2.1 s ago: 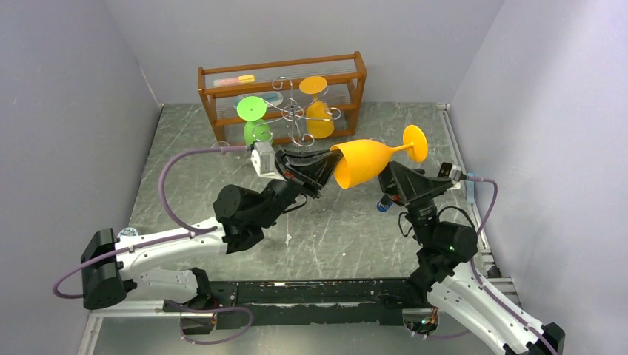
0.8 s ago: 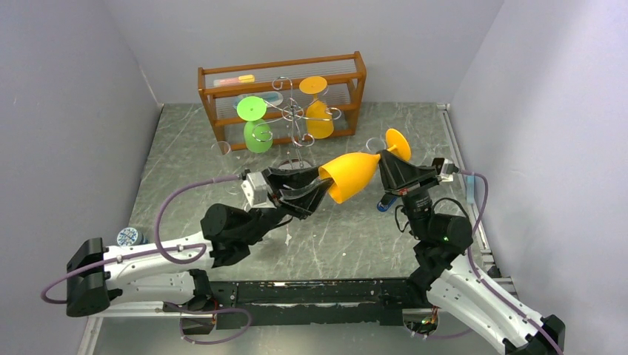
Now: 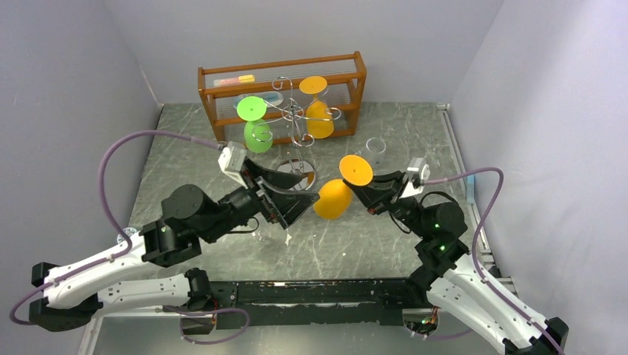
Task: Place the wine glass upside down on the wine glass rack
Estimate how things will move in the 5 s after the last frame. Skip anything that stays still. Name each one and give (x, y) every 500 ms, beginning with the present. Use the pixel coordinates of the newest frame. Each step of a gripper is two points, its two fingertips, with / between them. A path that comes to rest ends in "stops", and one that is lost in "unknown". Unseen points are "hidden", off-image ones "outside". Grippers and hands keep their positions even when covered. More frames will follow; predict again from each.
orange wine glass: (339, 190) (338, 196) (335, 200) (337, 194) (331, 154) (307, 111) (282, 72) (264, 61) (258, 72) (257, 76) (256, 77)
robot's left gripper: (303, 177)/(319, 194) (321, 183)/(338, 190) (332, 184)/(335, 185) (334, 185)/(334, 185) (327, 146)/(327, 146) (299, 102)/(299, 102) (281, 60)/(281, 60) (257, 48)/(257, 48) (250, 52)/(250, 52) (244, 58)/(244, 58) (241, 59)/(241, 59)
robot's right gripper: (346, 176)/(347, 175) (338, 189)/(338, 188) (335, 194)/(335, 193) (330, 206)/(337, 183) (346, 206)/(358, 173) (357, 194)/(374, 167) (357, 196)/(373, 169) stops

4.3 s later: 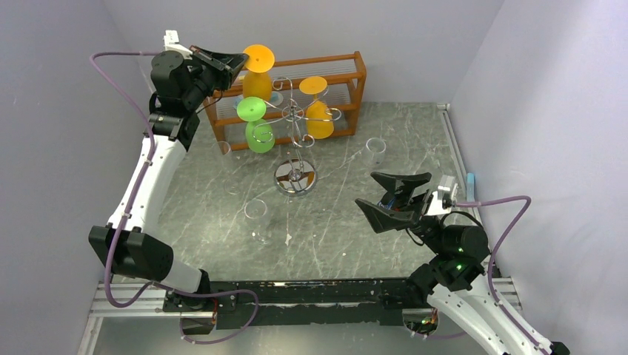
orange wine glass: (257, 76) (256, 77) (255, 78) (254, 80) (249, 85) (249, 97) (258, 104) (270, 103) (275, 99) (275, 100) (267, 99)
robot's left gripper: (247, 57)/(247, 57) (241, 59)/(241, 59) (242, 59)/(242, 59) (237, 62)/(237, 62) (234, 67)/(234, 67) (236, 73)/(236, 73) (251, 82)/(251, 82) (267, 81)/(267, 81) (270, 74)/(270, 74) (268, 76)/(268, 76) (257, 76)/(257, 76)
robot's right gripper: (358, 198)/(372, 172) (357, 197)/(371, 172) (357, 197)/(371, 172) (357, 197)/(371, 173) (349, 183)/(363, 168) (328, 169)/(341, 165) (336, 169)/(349, 166) (339, 170)/(351, 167) stops

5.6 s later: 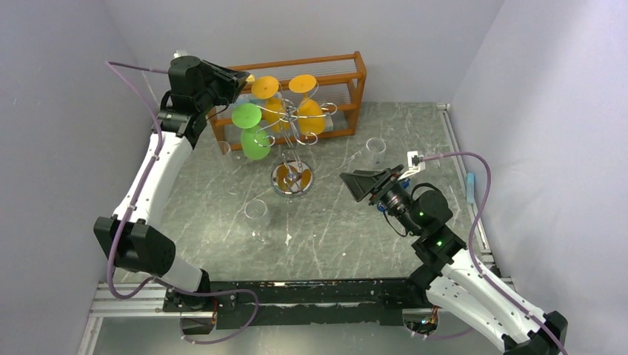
clear wine glass: (257, 219) (257, 219) (257, 219) (257, 219) (257, 219) (260, 218) (266, 217) (279, 210) (307, 204) (315, 204) (320, 204)
robot's left gripper: (246, 81)/(248, 75) (206, 105)/(222, 89) (196, 146)/(226, 151) (250, 183)/(267, 196) (258, 201)/(268, 206) (262, 212)/(270, 215) (268, 216)/(268, 216) (277, 204)/(278, 205) (304, 204)/(304, 204) (320, 207)/(321, 207) (323, 204)/(323, 204)
robot's right gripper: (342, 173)/(354, 170) (344, 176)/(357, 175) (340, 177)/(356, 178) (346, 183)/(361, 185) (346, 185)/(361, 188) (346, 185)/(361, 189) (346, 187)/(361, 191) (340, 191)/(352, 197) (338, 189)/(342, 199) stops

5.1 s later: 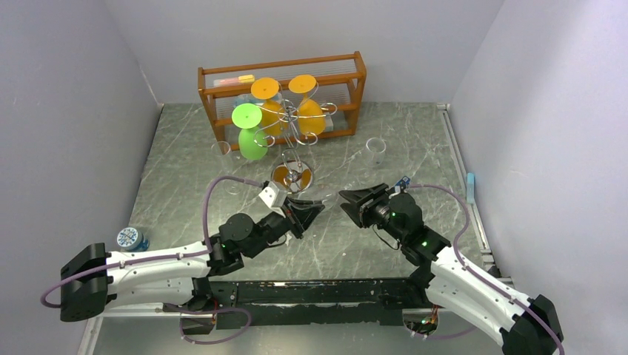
clear wine glass: (320, 204) (322, 206) (323, 207) (327, 204) (332, 199) (339, 177) (341, 146) (335, 128) (327, 123) (321, 125) (322, 126)
robot's left gripper: (323, 204)/(323, 204) (323, 206)/(323, 207) (324, 208)/(325, 208) (316, 212)/(323, 218) (294, 205)/(311, 219) (278, 183)/(304, 196) (241, 178)/(271, 188) (232, 185)/(261, 195) (237, 187)/(265, 198) stops
robot's right gripper: (341, 192)/(342, 203) (340, 190)/(340, 201) (333, 193)/(332, 198) (335, 193)/(335, 194) (343, 188)/(343, 188) (338, 173)/(339, 173) (341, 140)/(342, 140) (341, 118)/(342, 118) (324, 118)/(325, 118) (319, 122)/(319, 122) (320, 120)/(320, 120)

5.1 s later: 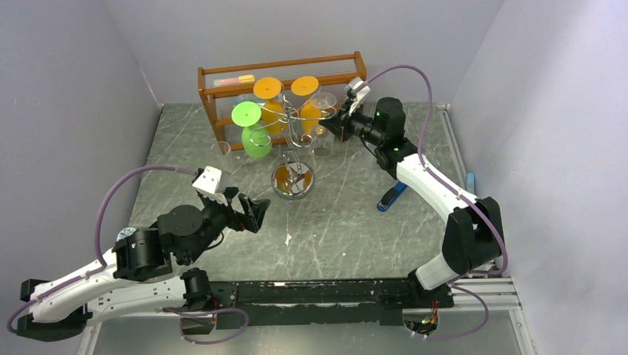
slim clear flute glass: (375, 154) (375, 154) (375, 154) (375, 154) (375, 154) (375, 154) (375, 154) (375, 154) (375, 154) (369, 160) (344, 185)
robot's left gripper: (240, 188)/(269, 199) (243, 189)/(272, 200) (243, 189)/(272, 200) (243, 190)/(272, 201) (243, 191)/(272, 201) (244, 191)/(273, 202) (234, 183)/(264, 193) (258, 194)/(283, 206) (263, 197)/(290, 209) (271, 203)/(297, 213) (273, 219)/(292, 211)
robot's right gripper: (320, 120)/(321, 120) (319, 124)/(319, 124) (321, 132)/(322, 131) (328, 124)/(328, 124) (326, 123)/(327, 122) (325, 135)/(335, 126) (357, 143)/(375, 140) (379, 138)/(398, 146) (383, 149)/(388, 151) (382, 159)/(383, 159) (357, 191)/(358, 191)

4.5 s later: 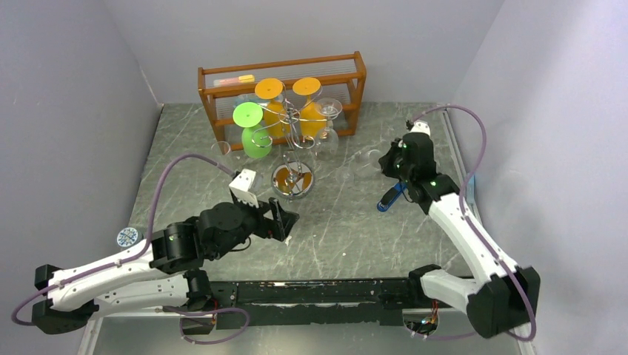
slim clear flute glass: (368, 161) (342, 188) (316, 210) (295, 222) (285, 226) (282, 224) (283, 222) (285, 219) (287, 218) (280, 215) (270, 216)
robot's left gripper: (272, 205)/(298, 214) (273, 220)/(291, 210) (269, 236)/(281, 216) (258, 232)/(264, 216) (252, 234)/(260, 214) (253, 231)/(260, 215) (260, 224)/(265, 210) (266, 218)/(269, 210) (267, 199)/(267, 198) (261, 191)/(261, 191) (252, 185)/(253, 184)
robot's right gripper: (382, 160)/(383, 160) (354, 194)/(354, 194) (334, 197)/(335, 197) (313, 207)/(313, 206) (301, 213)/(302, 212) (298, 211)/(299, 210) (302, 211)/(302, 210) (305, 210)/(305, 209) (306, 214)/(307, 212) (315, 229)/(323, 213) (299, 221)/(312, 205)

